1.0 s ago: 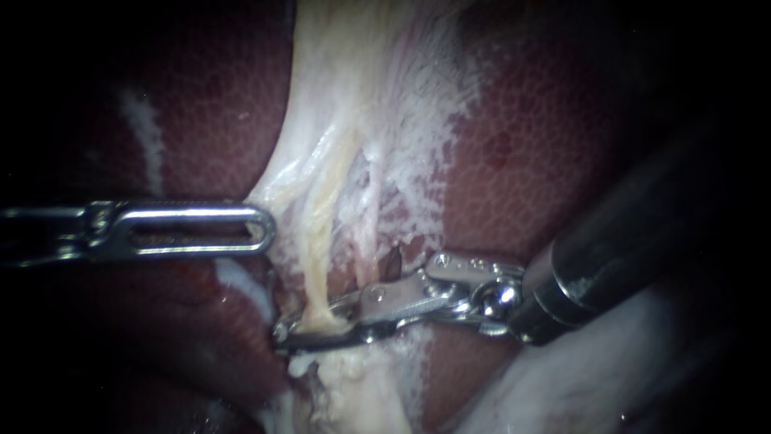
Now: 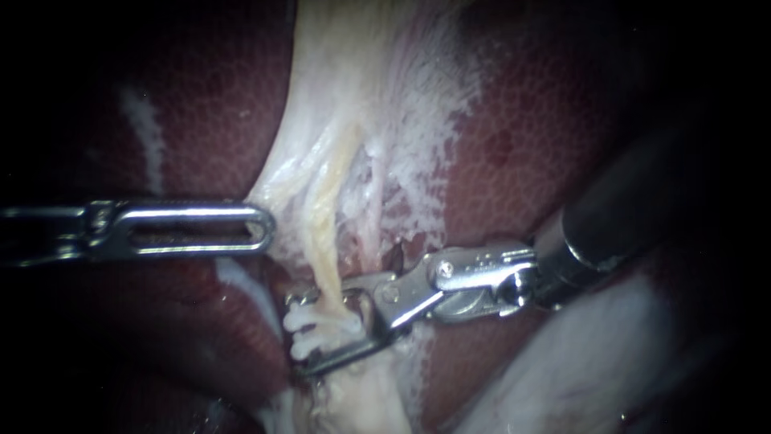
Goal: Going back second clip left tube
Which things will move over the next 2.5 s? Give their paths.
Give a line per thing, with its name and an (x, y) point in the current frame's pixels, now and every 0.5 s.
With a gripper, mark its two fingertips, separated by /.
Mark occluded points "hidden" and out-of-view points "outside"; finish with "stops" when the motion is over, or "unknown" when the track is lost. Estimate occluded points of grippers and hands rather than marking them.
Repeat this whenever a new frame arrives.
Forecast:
white surgical clip: (323, 321) (325, 319) (329, 323) (330, 323) (334, 323) (345, 322)
left gripper: (276, 230)/(271, 224) (275, 230)/(270, 224) (275, 230)/(270, 224) (276, 230)/(271, 224) (282, 233)/(277, 226) (319, 236)/(313, 230)
right gripper: (289, 298)/(295, 371) (284, 294)/(300, 368) (360, 268)/(372, 346) (447, 215)/(457, 300) (461, 204)/(471, 294) (465, 202)/(473, 293)

